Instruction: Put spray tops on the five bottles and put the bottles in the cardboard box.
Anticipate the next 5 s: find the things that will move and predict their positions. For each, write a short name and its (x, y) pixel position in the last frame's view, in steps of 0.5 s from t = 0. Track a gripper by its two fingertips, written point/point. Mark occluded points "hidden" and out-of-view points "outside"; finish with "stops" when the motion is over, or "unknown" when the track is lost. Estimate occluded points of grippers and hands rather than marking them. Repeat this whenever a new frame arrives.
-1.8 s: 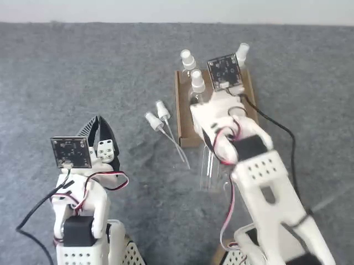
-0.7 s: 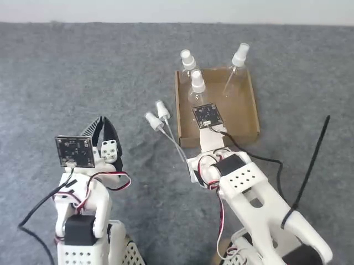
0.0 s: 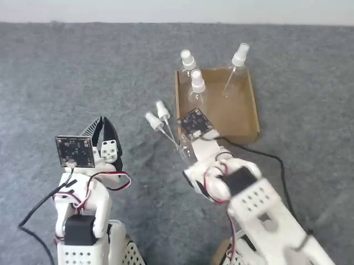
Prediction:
clear plastic bottle: (194, 160) (269, 152) (299, 160) (300, 163) stops
white spray top with tube: (165, 135) (165, 135) (165, 135) (165, 135) (165, 135) (157, 143) (150, 159) (148, 165) (146, 168) (139, 168) (131, 160)
left gripper: (101, 116)/(105, 116) (101, 116)/(105, 116) (112, 115)/(116, 115) (122, 113)/(140, 110) (132, 121)/(155, 115) (134, 131)/(150, 128) (134, 140)/(146, 142) (135, 144)/(149, 149) (138, 148)/(152, 154) (138, 146)/(155, 151) (132, 136)/(145, 139)
right gripper: (184, 172)/(204, 160) (262, 158)/(281, 151) (287, 169)/(307, 162) (289, 170)/(308, 162) stops

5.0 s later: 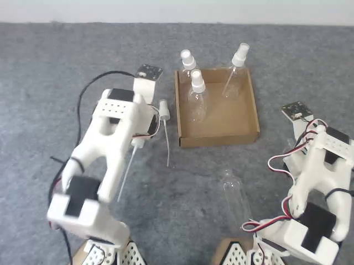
clear plastic bottle: (300, 165) (300, 165) hidden hidden hidden hidden hidden (146, 158) (145, 157) stops
white spray top with tube: (131, 160) (129, 166) (129, 168) (129, 168) (120, 155) (103, 134) (87, 112) (91, 100) (113, 110) (108, 103) (114, 108)
left gripper: (132, 136)/(145, 139) (130, 141)/(142, 144) (130, 143)/(142, 145) (130, 144)/(142, 146) (115, 130)/(128, 131) (90, 109)/(106, 107) (64, 87)/(83, 82) (65, 76)/(84, 68) (92, 83)/(110, 79) (84, 74)/(102, 70) (92, 80)/(110, 76)
right gripper: (290, 171)/(309, 162) (289, 170)/(308, 161) (284, 166)/(303, 157) (285, 165)/(304, 156) (257, 165)/(276, 154) (207, 166)/(227, 151) (158, 166)/(177, 148) (137, 166)/(156, 144) (135, 163)/(154, 141) (135, 162)/(153, 140) (134, 162)/(152, 138)

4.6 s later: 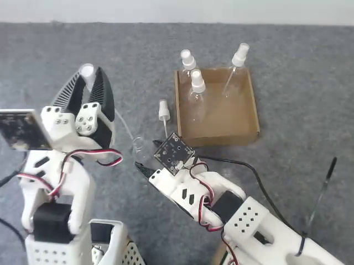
clear plastic bottle: (145, 156) (145, 156) (144, 155) (144, 155) (144, 155) (143, 154) (143, 154) (147, 150) stops
white spray top with tube: (105, 100) (116, 110) (127, 120) (136, 129) (136, 134) (137, 136) (137, 136) (142, 132) stops
left gripper: (80, 71)/(99, 67) (95, 82)/(113, 78) (110, 93)/(127, 90) (123, 101)/(141, 99) (124, 97)/(145, 97) (112, 95)/(117, 94) (119, 102)/(123, 102) (118, 109)/(122, 109) (120, 112)/(124, 113) (123, 116)/(127, 117) (123, 117)/(127, 118)
right gripper: (135, 162)/(153, 140) (134, 162)/(151, 137) (133, 161)/(149, 135) (132, 161)/(148, 132) (132, 159)/(148, 132) (132, 156)/(147, 132) (132, 157)/(148, 134) (134, 150)/(154, 129) stops

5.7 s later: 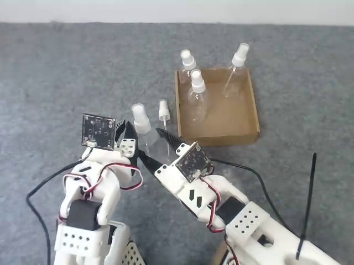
clear plastic bottle: (149, 149) (149, 149) (149, 149) (163, 137) (183, 107) (182, 101) (169, 114) (211, 99) (243, 93) stops
white spray top with tube: (144, 130) (144, 130) (144, 130) (159, 118) (180, 85) (179, 77) (165, 90) (210, 74) (246, 70) stops
left gripper: (124, 119)/(128, 120) (124, 119)/(128, 120) (124, 119)/(128, 120) (125, 120)/(133, 121) (132, 123)/(155, 128) (137, 124)/(170, 135) (140, 124)/(175, 139) (139, 124)/(176, 136) (123, 117)/(139, 119) stops
right gripper: (137, 150)/(156, 128) (137, 150)/(156, 128) (137, 150)/(156, 128) (151, 135)/(172, 116) (167, 102)/(193, 89) (165, 95)/(192, 83) (152, 109)/(180, 96) (194, 94)/(222, 84) (230, 84)/(256, 81) (229, 81)/(253, 80) (231, 81)/(254, 82)

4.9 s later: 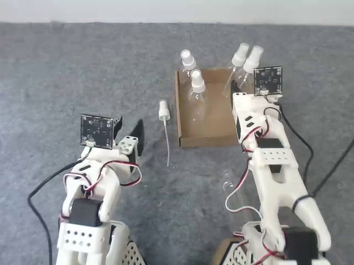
clear plastic bottle: (243, 92) (235, 95) (235, 95) (235, 96) (234, 96) (234, 97) (234, 97) (235, 96) (241, 96) stops
white spray top with tube: (248, 72) (239, 76) (239, 76) (239, 77) (238, 78) (238, 78) (238, 78) (241, 78) (252, 80) (252, 86) (252, 83)
right gripper: (232, 81)/(255, 82) (225, 84)/(248, 84) (226, 84)/(248, 84) (225, 85)/(247, 85) (225, 86)/(247, 86) (225, 87)/(247, 86) (225, 87)/(247, 86) (226, 87)/(248, 87) (229, 91)/(253, 91) (229, 91)/(258, 90) (230, 91)/(270, 88)

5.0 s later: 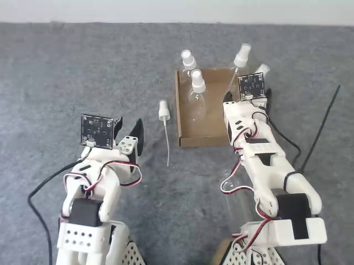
clear plastic bottle: (242, 99) (238, 100) (235, 103) stops
clear plastic bottle: (236, 201) (236, 201) (236, 201) (236, 201) hidden hidden hidden (259, 152) hidden hidden hidden
white spray top with tube: (252, 83) (245, 85) (239, 89) stops
left gripper: (122, 116)/(141, 118) (122, 116)/(141, 118) (122, 116)/(141, 118) (122, 116)/(140, 118) (121, 116)/(139, 118) (121, 116)/(139, 118) (121, 116)/(139, 118) (121, 116)/(139, 118) (121, 116)/(139, 118) (128, 108)/(154, 109) (141, 112)/(166, 112)
right gripper: (230, 91)/(270, 88) (231, 81)/(275, 77) (235, 75)/(281, 70) (227, 125)/(266, 118) (219, 187)/(248, 177) (223, 199)/(247, 190) (224, 200)/(243, 192) (253, 159)/(272, 152) (293, 153)/(313, 150) (284, 163)/(304, 156) (284, 163)/(304, 156)

